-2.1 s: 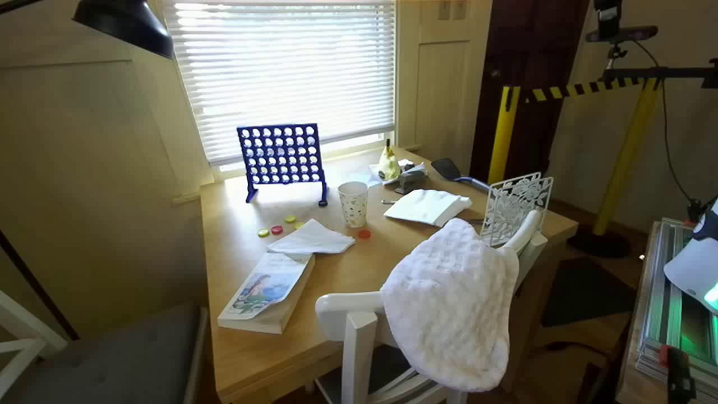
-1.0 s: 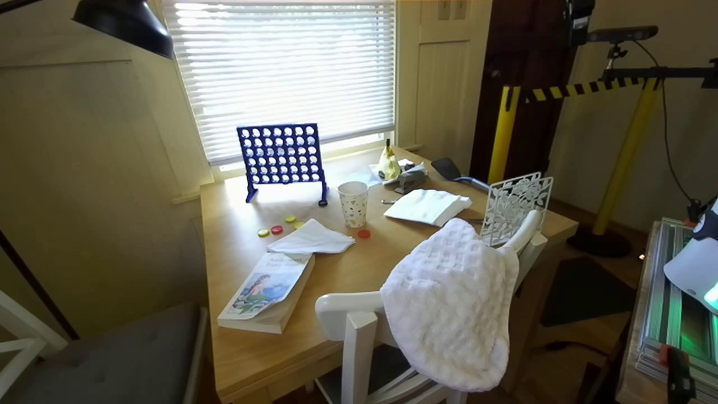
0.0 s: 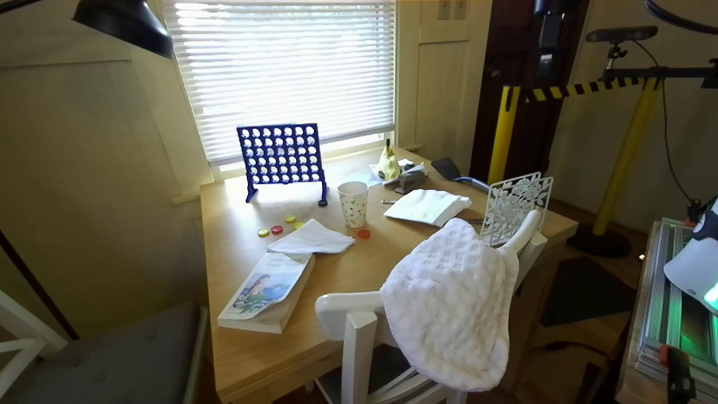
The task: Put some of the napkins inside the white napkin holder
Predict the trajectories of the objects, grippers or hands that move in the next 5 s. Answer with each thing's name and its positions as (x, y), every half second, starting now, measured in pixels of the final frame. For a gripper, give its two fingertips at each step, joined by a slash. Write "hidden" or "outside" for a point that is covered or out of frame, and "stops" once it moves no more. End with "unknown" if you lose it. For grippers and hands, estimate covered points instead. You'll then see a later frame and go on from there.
gripper: (545, 78)/(543, 78) (509, 116)/(513, 110) (489, 138)/(494, 129) (480, 148)/(479, 136) (464, 166)/(459, 154) (455, 185)/(441, 173) (453, 185)/(440, 174) (450, 197)/(442, 190) (446, 200)/(441, 194) stops

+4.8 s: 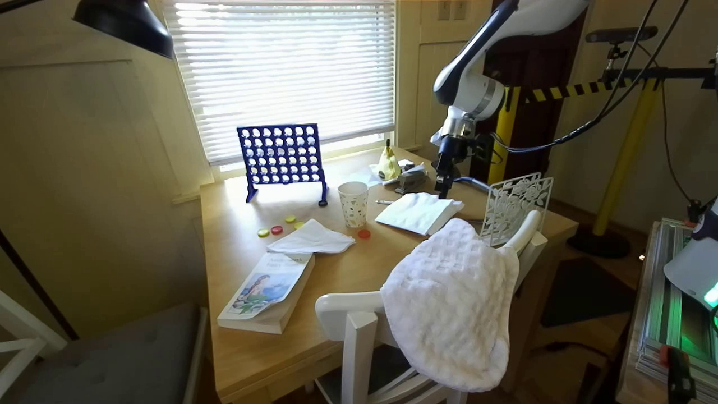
gripper: (442, 201)/(439, 193) (441, 200)/(435, 190) (445, 197)/(433, 185) (446, 199)/(433, 187) (444, 204)/(431, 192) (440, 205)/(427, 193) (437, 206)/(425, 194) (429, 207)/(417, 195) (419, 209)/(410, 201) (415, 211)/(413, 209) (424, 211)/(423, 210)

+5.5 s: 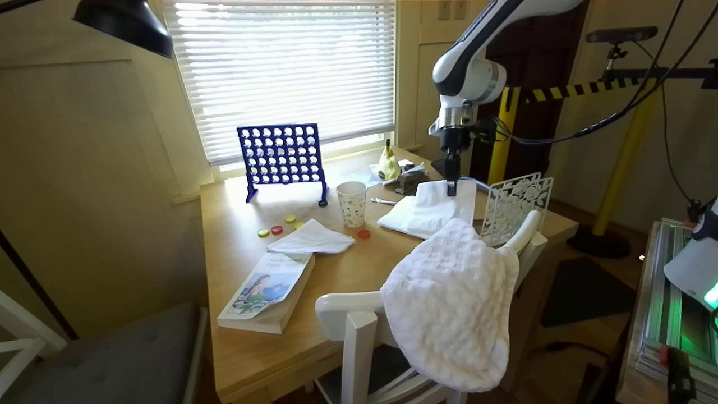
white paper napkin: (442, 205) (456, 193) (465, 184) (477, 178) (505, 150) (516, 128) (519, 130) (522, 139) (522, 144) stops
gripper: (452, 197)/(452, 197) (469, 170)/(470, 170) (471, 172)/(471, 172) (484, 164)/(485, 164) (518, 132)/(519, 132) (524, 99)/(525, 99) (530, 106)/(530, 107) (531, 114)/(532, 115) (532, 120)/(533, 121) stops

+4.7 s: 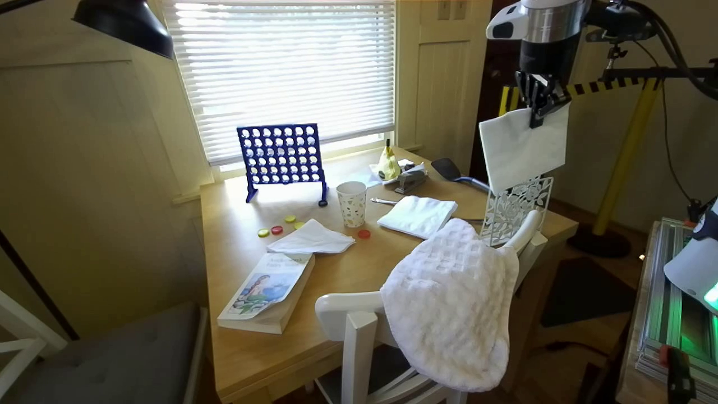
white paper napkin: (524, 148) (523, 146) (523, 141) (523, 145) (522, 151) (523, 162) (517, 165) (511, 162) (506, 157) stops
gripper: (534, 124)/(535, 125) (533, 122)/(534, 123) (533, 120)/(533, 121) (533, 123)/(534, 124) (532, 134)/(533, 134) (535, 145)/(536, 145) (529, 147)/(531, 147) (524, 142)/(526, 143) (518, 136)/(519, 136) stops

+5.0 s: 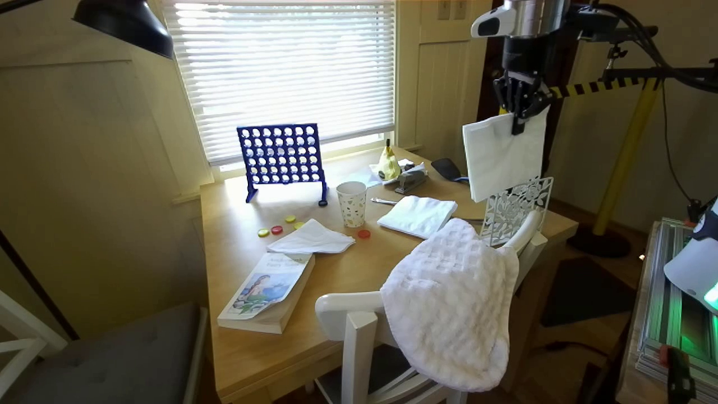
white paper napkin: (505, 154) (505, 151) (506, 150) (506, 149) (505, 146) (504, 145) (505, 148) (505, 152) (507, 158) (517, 170) (521, 183)
gripper: (515, 132)/(516, 132) (515, 130)/(516, 131) (515, 130)/(516, 130) (516, 129)/(517, 129) (515, 126)/(516, 126) (514, 125)/(515, 125) (514, 128)/(515, 128) (514, 132)/(516, 132) (516, 138)/(517, 139) (528, 149)/(530, 150) (534, 168)/(535, 168)

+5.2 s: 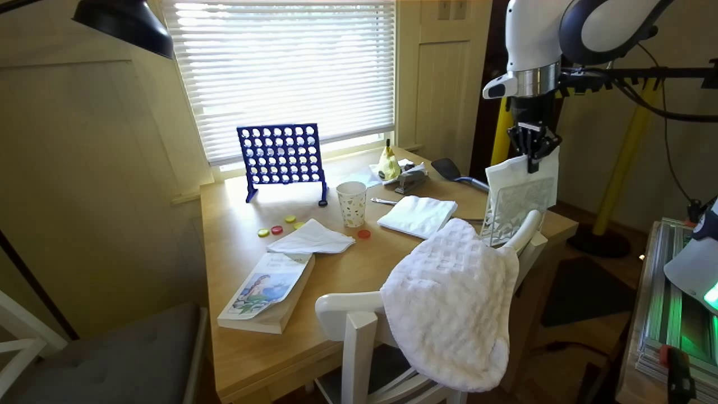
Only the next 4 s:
white paper napkin: (522, 189) (521, 190) (511, 191) (511, 192) (515, 192) (517, 192) (519, 198) (520, 203) (521, 206)
gripper: (531, 171)/(532, 171) (530, 171)/(531, 172) (519, 170)/(521, 170) (517, 169)/(518, 169) (525, 169)/(526, 170) (527, 171)/(528, 171) (522, 171)/(538, 177) (515, 160)/(547, 171) (521, 155)/(554, 166)

